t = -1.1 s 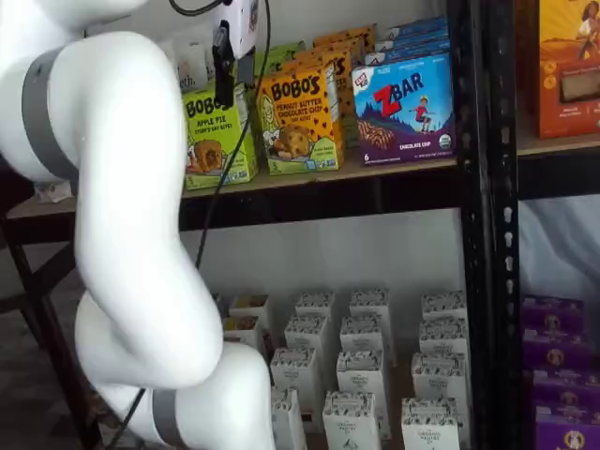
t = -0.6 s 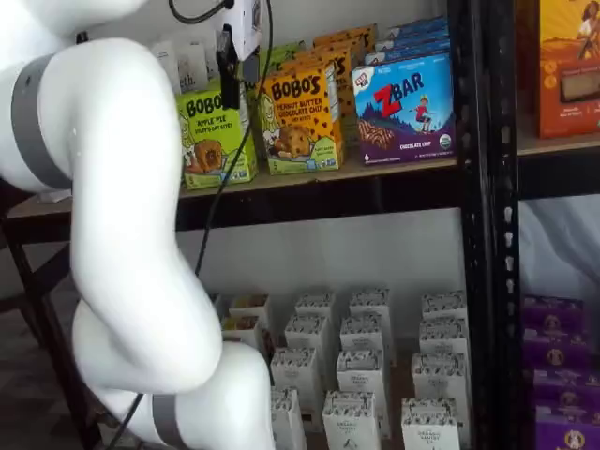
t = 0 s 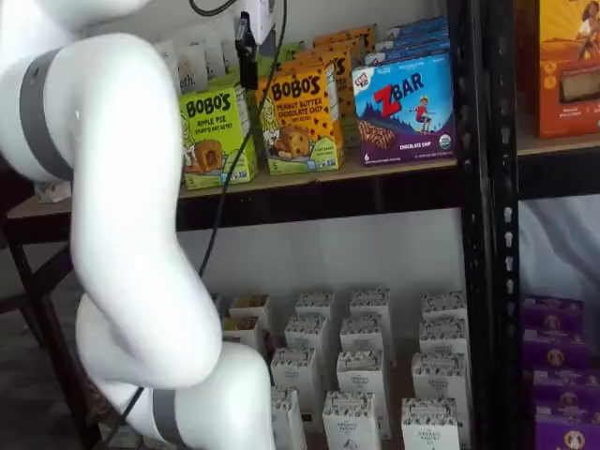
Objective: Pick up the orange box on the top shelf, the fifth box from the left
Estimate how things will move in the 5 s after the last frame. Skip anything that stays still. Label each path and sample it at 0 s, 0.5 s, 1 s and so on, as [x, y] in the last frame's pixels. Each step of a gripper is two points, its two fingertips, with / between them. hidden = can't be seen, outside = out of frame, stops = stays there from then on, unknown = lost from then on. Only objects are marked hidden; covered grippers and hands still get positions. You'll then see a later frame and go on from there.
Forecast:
gripper: [252, 84]/[269, 55] [269, 77]/[283, 51] [279, 75]/[293, 50] [289, 84]/[302, 58] [290, 94]/[303, 70] [298, 101]/[309, 77] [303, 104]/[314, 81] [305, 105]/[316, 81] [308, 107]/[317, 85] stops

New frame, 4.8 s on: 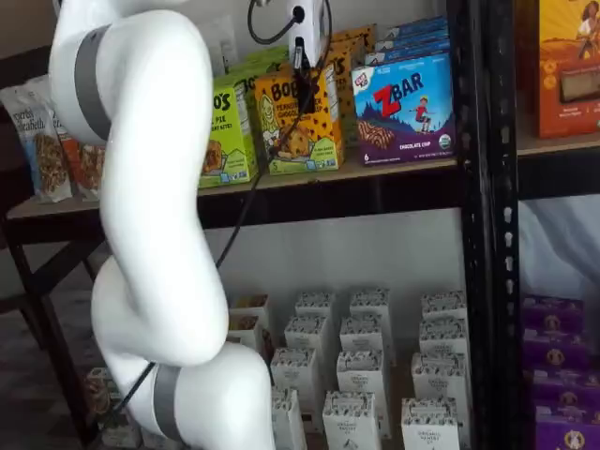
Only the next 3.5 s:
orange Bobo's peanut butter chocolate chip box: [301, 120] [301, 120] [301, 120] [300, 121] [298, 120] [295, 116] [293, 115] [286, 115]
gripper: [309, 107]/[317, 89] [308, 106]/[316, 88] [308, 106]/[316, 88] [309, 104]/[314, 91] [307, 103]/[312, 91] [301, 96]/[307, 84] [299, 95]/[305, 84] [292, 92]/[298, 82]

